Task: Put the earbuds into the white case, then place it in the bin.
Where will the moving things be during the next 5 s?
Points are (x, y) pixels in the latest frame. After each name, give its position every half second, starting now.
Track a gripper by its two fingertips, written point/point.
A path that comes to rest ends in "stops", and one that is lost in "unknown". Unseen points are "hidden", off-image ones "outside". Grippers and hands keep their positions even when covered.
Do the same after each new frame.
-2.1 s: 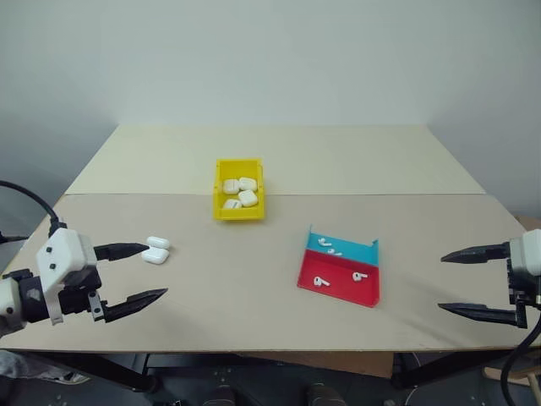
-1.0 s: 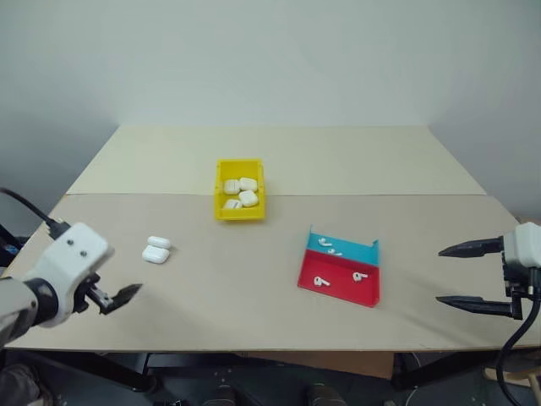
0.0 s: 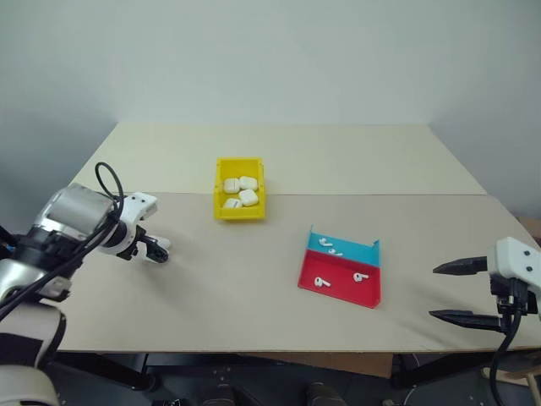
white earbud charging case: (156, 250) (157, 250) (160, 244) (179, 231) (231, 246) (241, 279) (245, 281) (243, 281) stops
left gripper: (142, 236)/(167, 258) (146, 240)/(169, 259) (151, 239)/(170, 255) (170, 225)/(189, 245) (226, 237)/(243, 263) (237, 263)/(255, 295) (240, 265)/(258, 298) (238, 265)/(257, 297) (237, 265)/(256, 296) stops
right gripper: (433, 271)/(429, 312) (434, 273)/(428, 314) (434, 272)/(426, 312) (420, 263)/(415, 304) (364, 255)/(368, 296) (331, 268)/(331, 293) (323, 266)/(323, 287) (319, 269)/(320, 287) (318, 272)/(318, 286) stops

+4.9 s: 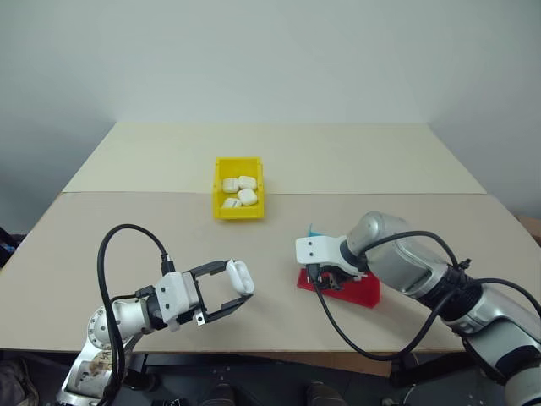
white earbud charging case: (240, 278) (239, 277) (242, 274) (253, 263) (276, 250) (297, 250) (295, 250) (279, 263) (264, 277) (250, 293) (253, 294)
white earbud: (320, 282) (320, 282) hidden hidden (322, 194) (323, 197) (303, 228) (286, 246) (269, 265) (253, 283) (256, 283)
left gripper: (235, 263)/(254, 294) (235, 263)/(253, 293) (238, 259)/(256, 291) (247, 248)/(269, 282) (270, 234)/(294, 272) (292, 232)/(314, 282) (291, 232)/(312, 281) (276, 246)/(294, 292) (260, 260)/(276, 304) (246, 275)/(260, 316) (250, 277)/(265, 316)
right gripper: (317, 275)/(318, 288) (318, 277)/(319, 286) (318, 269)/(318, 276) (319, 233)/(318, 242) (319, 187)/(316, 200) (317, 186)/(316, 204) (299, 218)/(299, 236) (312, 208)/(311, 229) (325, 199)/(322, 222) (331, 200)/(328, 222) (322, 218)/(321, 235)

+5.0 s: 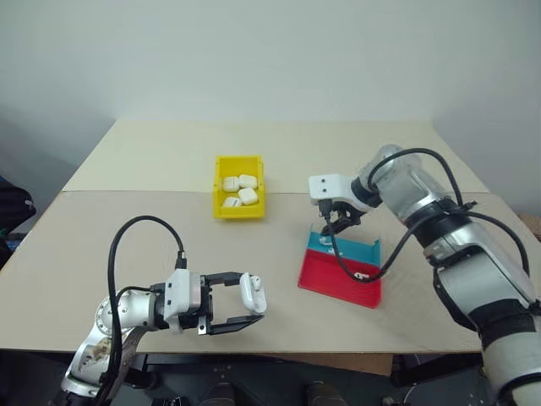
white earbud charging case: (253, 293) (258, 294) (258, 294) (257, 293) (257, 293) (257, 293) (266, 280) (282, 257) (293, 242) stops
white earbud: (256, 283) (261, 284) (260, 284) (260, 283) (260, 283) (260, 283) (270, 270) (287, 247) (299, 232) stops
white earbud: (324, 243) hidden hidden hidden hidden hidden hidden hidden (323, 218) (303, 239) (302, 240)
left gripper: (249, 277)/(265, 316) (254, 277)/(270, 316) (254, 277)/(269, 316) (254, 277)/(268, 316) (254, 277)/(269, 316) (254, 277)/(269, 316) (263, 263)/(279, 304) (278, 240)/(296, 283) (290, 224)/(307, 270) stops
right gripper: (322, 217)/(321, 234) (320, 233)/(320, 249) (318, 235)/(318, 249) (316, 236)/(316, 249) (315, 237)/(316, 248) (315, 239)/(317, 246) (323, 226)/(323, 234) (336, 203)/(332, 214) (324, 210)/(318, 222) (304, 232)/(298, 244) (303, 232)/(296, 245)

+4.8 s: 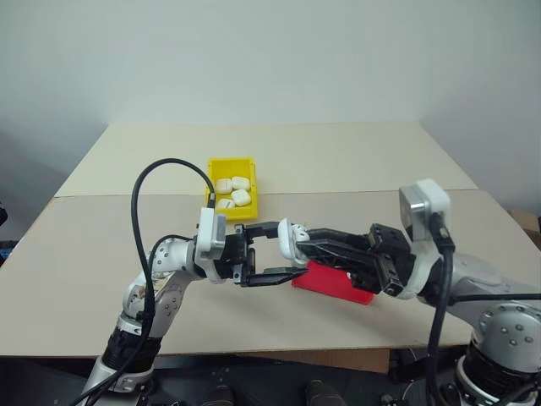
white earbud charging case: (293, 242) (293, 241) (293, 242) (296, 243) (298, 244) (296, 245) (296, 245) (299, 247) (301, 247) hidden (246, 181)
white earbud: (302, 239) (303, 241) (301, 248) (303, 251) (305, 253) (302, 254) (302, 254) (305, 255) hidden hidden hidden
left gripper: (290, 226)/(309, 270) (290, 224)/(309, 268) (290, 226)/(309, 269) (292, 228)/(310, 269) (294, 228)/(312, 269) (292, 230)/(308, 270) (292, 230)/(308, 269) (294, 231)/(310, 270) (296, 230)/(310, 269) (258, 195)/(274, 212) (229, 171)/(256, 171)
right gripper: (303, 232)/(296, 244) (303, 233)/(297, 246) (316, 233)/(312, 256) (315, 194)/(314, 199) (270, 222)/(270, 226) (286, 229)/(286, 234) (295, 220)/(295, 225) (278, 230)/(278, 234) (282, 218)/(282, 222) (310, 205)/(310, 209) (329, 207)/(329, 211)

